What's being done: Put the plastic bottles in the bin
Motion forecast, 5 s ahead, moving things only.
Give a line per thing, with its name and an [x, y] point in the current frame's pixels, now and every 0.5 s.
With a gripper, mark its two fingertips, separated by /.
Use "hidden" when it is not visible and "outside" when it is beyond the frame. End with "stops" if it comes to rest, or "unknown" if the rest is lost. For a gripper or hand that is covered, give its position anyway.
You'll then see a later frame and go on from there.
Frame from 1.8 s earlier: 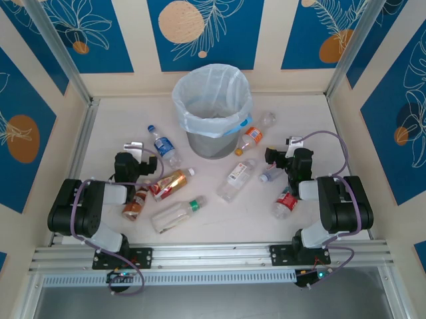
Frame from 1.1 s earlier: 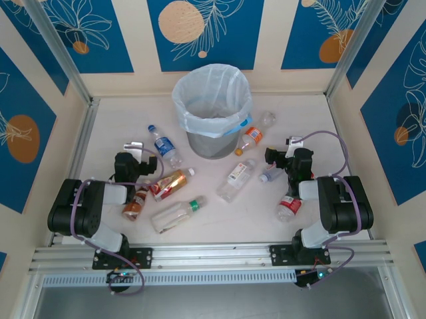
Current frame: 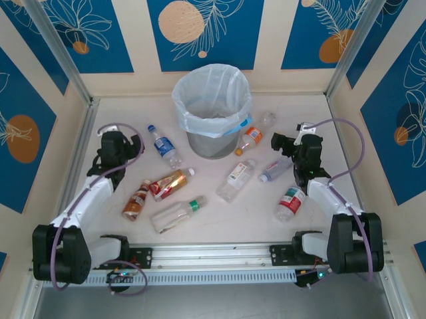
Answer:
blue-label water bottle: [165, 148] [165, 148] [165, 147] [164, 147] [164, 147] [159, 124] [155, 102] [177, 77] [202, 69] [217, 85] [219, 100]
robot's left gripper: [112, 148]/[135, 139] [133, 157]/[153, 144] [153, 156]/[170, 143] [159, 156]/[174, 147] [159, 154]/[169, 149] [155, 145]/[166, 141] [152, 112]/[163, 108] [169, 79]/[182, 78] [209, 74]/[220, 77] [213, 93]/[223, 97] [213, 102]/[227, 108]
robot's right gripper: [279, 134]/[301, 138] [286, 138]/[306, 148] [288, 142]/[309, 154] [290, 144]/[311, 157] [289, 145]/[310, 158] [290, 143]/[309, 157] [290, 140]/[309, 155] stops

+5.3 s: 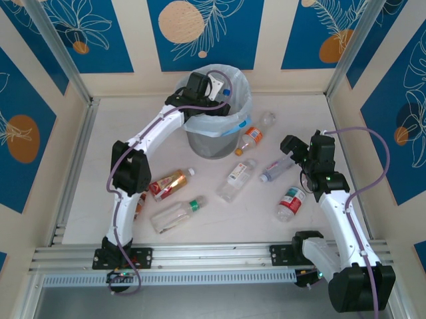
red-label water bottle: [294, 199] [292, 197] [293, 199] [293, 199] [293, 199] [291, 197] [290, 197] [291, 195] [292, 191] [284, 171] [262, 126]
robot's left gripper: [212, 102]/[227, 109] [212, 101]/[229, 109] [209, 80]/[230, 88] [185, 93]/[208, 100] [148, 127]/[174, 124] [149, 136]/[174, 135] [153, 143]/[177, 143] [153, 144]/[177, 143] [153, 144]/[177, 143] [155, 145]/[179, 145] [157, 146]/[181, 146]
robot's right gripper: [289, 141]/[309, 154] [290, 144]/[311, 157] [295, 151]/[315, 166] [306, 164]/[324, 182] [296, 175]/[313, 194] [285, 187]/[300, 202] [282, 191]/[295, 204] [283, 192]/[293, 201] [286, 186]/[294, 194] [277, 166]/[285, 173] [254, 123]/[262, 128]

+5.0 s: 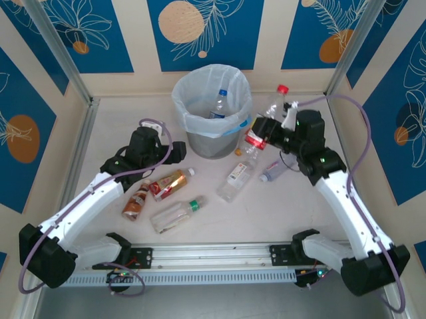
red-label water bottle: [262, 126] [240, 108] [217, 91] [207, 94] [204, 111] [203, 115] stops
robot's left gripper: [158, 146]/[181, 146] [159, 146]/[182, 146] [159, 147]/[183, 147] [158, 146]/[182, 146] [157, 147]/[181, 147] [150, 157]/[174, 153] [135, 174]/[160, 168] [124, 195]/[147, 185] [123, 198]/[147, 189] [127, 204]/[150, 197] [133, 199]/[154, 194]
robot's right gripper: [254, 123]/[262, 127] [224, 83]/[232, 86] [206, 74]/[216, 74] [202, 93]/[214, 86] [203, 103]/[217, 93] [198, 100]/[215, 90] [199, 81]/[223, 73] [213, 92]/[237, 86] [235, 116]/[260, 111] [238, 119]/[263, 116] [239, 116]/[264, 115]

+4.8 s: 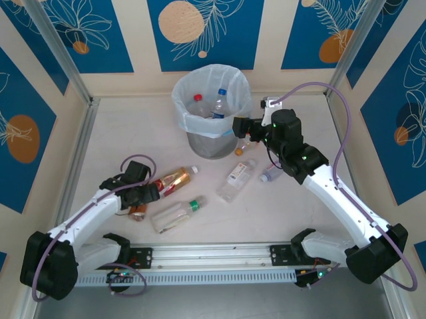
brown coffee bottle: [140, 201] [146, 201] [147, 202] [147, 201] [147, 191] [148, 161] [150, 132] [167, 104] [184, 80] [201, 70] [210, 78]
robot's left gripper: [132, 202]/[153, 195] [127, 207]/[150, 199] [133, 214]/[155, 207] [139, 209]/[155, 207] [137, 201]/[150, 198] [136, 184]/[149, 179] [146, 144]/[159, 139] [163, 115]/[175, 112] [183, 93]/[195, 93] [198, 79]/[209, 84] [207, 81]/[215, 90]
robot's right gripper: [238, 118]/[264, 116] [240, 116]/[265, 115] [240, 116]/[265, 116] [240, 116]/[266, 116] [242, 115]/[267, 116] [246, 118]/[271, 120] [251, 118]/[275, 123] [252, 121]/[275, 125] [256, 121]/[278, 124] [261, 124]/[284, 128] [263, 126]/[286, 130]

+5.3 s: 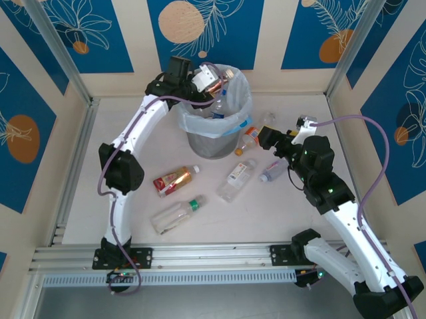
robot's left gripper: [207, 88]/[214, 98] [202, 82]/[215, 97] [204, 81]/[221, 96] [195, 84]/[214, 96] [172, 104]/[195, 110] [139, 130]/[163, 125] [125, 142]/[149, 132] [124, 148]/[147, 137] [123, 151]/[146, 140] [127, 153]/[149, 142] [127, 152]/[149, 142]
robot's right gripper: [265, 127]/[288, 131] [265, 127]/[288, 132] [269, 128]/[291, 135] [277, 131]/[297, 142] [282, 133]/[300, 148] [287, 141]/[303, 159] [284, 151]/[299, 170] [275, 156]/[288, 171] [276, 159]/[287, 171] [276, 159]/[284, 169] [277, 160]/[284, 168]

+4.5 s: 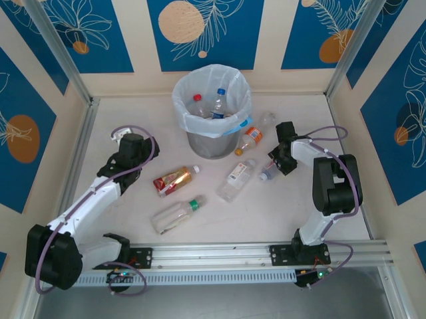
small clear bottle with white cap: [278, 165] [278, 165] [278, 162] [276, 151] [271, 138] [261, 123] [250, 97] [241, 75] [230, 83] [228, 98] [228, 113]
robot's left gripper: [127, 153]/[149, 142] [127, 152]/[149, 142] [127, 152]/[149, 141] [128, 153]/[150, 142] [139, 146]/[159, 137] [145, 140]/[165, 134] [145, 142]/[166, 136] [145, 143]/[166, 138] [145, 145]/[166, 140] stops
robot's right gripper: [276, 159]/[284, 169] [276, 160]/[284, 168] [276, 157]/[283, 165] [273, 144]/[280, 151] [268, 131]/[275, 135] [258, 120]/[264, 123] [246, 90]/[253, 91] [233, 68]/[241, 68] [225, 77]/[234, 76] [220, 91]/[233, 88] [216, 93]/[238, 89]

